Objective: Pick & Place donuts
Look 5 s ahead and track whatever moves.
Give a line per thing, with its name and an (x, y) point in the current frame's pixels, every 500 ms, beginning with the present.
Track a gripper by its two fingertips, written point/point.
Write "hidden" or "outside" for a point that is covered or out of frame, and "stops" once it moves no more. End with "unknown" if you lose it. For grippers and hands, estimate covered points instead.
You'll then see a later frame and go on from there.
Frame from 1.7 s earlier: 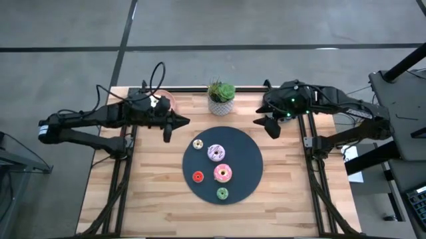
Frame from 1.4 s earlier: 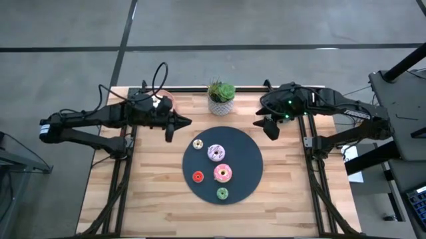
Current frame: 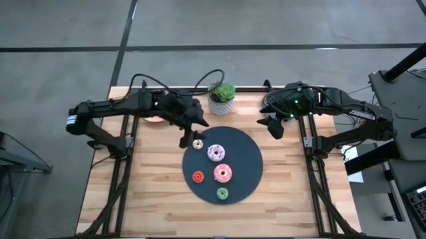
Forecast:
robot's left gripper: (209, 127)/(208, 138) (213, 137)/(211, 148) (214, 135)/(213, 146) (215, 139)/(215, 149) (217, 143)/(218, 152) (216, 139)/(218, 148) (216, 139)/(218, 148) (216, 143)/(219, 151) (214, 141)/(219, 152) stops
robot's right gripper: (257, 122)/(260, 113) (259, 122)/(261, 113) (267, 124)/(268, 118) (275, 124)/(275, 124) (279, 126)/(279, 126) stops

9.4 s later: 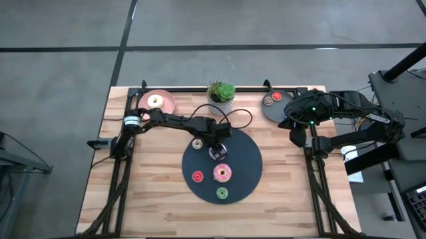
purple striped donut: (218, 152) (218, 152) (220, 150) (218, 146) (207, 136) (201, 124) (190, 114) (180, 105) (173, 99) (170, 99) (167, 100)
robot's left gripper: (216, 145)/(219, 150) (216, 145)/(219, 150) (220, 144)/(223, 149) (217, 139)/(219, 144) (204, 130)/(207, 135) (198, 118)/(201, 122) (185, 105)/(189, 109) (174, 95)/(178, 99) (163, 93)/(168, 96) (161, 97)/(165, 100) (161, 95)/(165, 98)
robot's right gripper: (278, 127)/(278, 127) (278, 127)/(278, 127) (278, 127)/(278, 127) (278, 127)/(278, 127) (278, 127)/(278, 127) (278, 126)/(278, 126) (276, 126)/(276, 126) (274, 124)/(274, 124) (274, 123)/(274, 123) (273, 120)/(273, 120) (272, 119)/(272, 119)

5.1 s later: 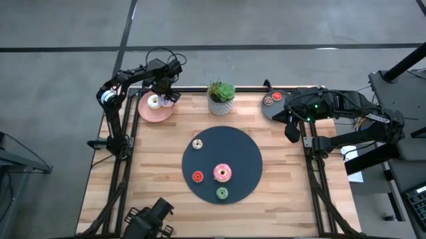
robot's left gripper: (161, 95)/(165, 98) (160, 97)/(164, 100) (160, 97)/(165, 100) (159, 96)/(165, 101) (160, 95)/(167, 100) (159, 96)/(166, 101) (176, 95)/(182, 101) (196, 113)/(201, 120) (209, 131)/(213, 140) (221, 148)/(224, 158) (222, 156)/(224, 166)
robot's right gripper: (272, 119)/(272, 119) (272, 118)/(272, 118) (272, 118)/(272, 118) (272, 118)/(272, 118) (272, 118)/(272, 118) (272, 118)/(272, 118) (272, 118)/(272, 118) (272, 118)/(272, 118) (273, 119)/(273, 119) (278, 121)/(278, 121) (281, 121)/(281, 121)

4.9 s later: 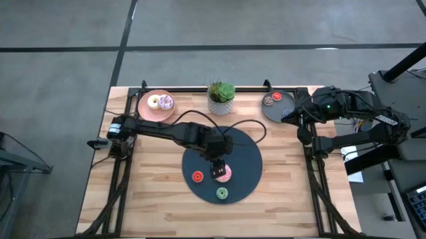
robot's left gripper: (222, 155)/(224, 165) (222, 160)/(225, 170) (221, 163)/(225, 172) (219, 164)/(224, 172) (217, 160)/(223, 168) (215, 160)/(221, 168) (217, 163)/(222, 171) stops

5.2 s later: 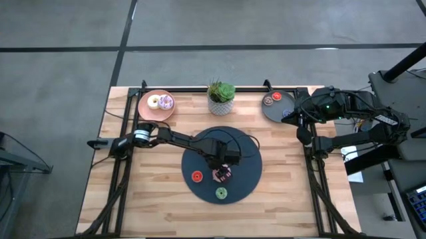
pink sprinkled donut: (222, 173) (222, 173) (222, 174) (223, 174) (224, 171) (216, 159) (208, 145) (202, 131) (193, 120) (181, 117) (168, 113)
robot's left gripper: (216, 166)/(221, 174) (217, 167)/(221, 174) (219, 167)/(222, 172) (220, 168)/(223, 172) (223, 165)/(226, 169) (214, 152)/(217, 156) (204, 138)/(207, 142) (199, 122)/(202, 126) (189, 112)/(192, 116) (174, 110)/(177, 114) (162, 111)/(166, 114)

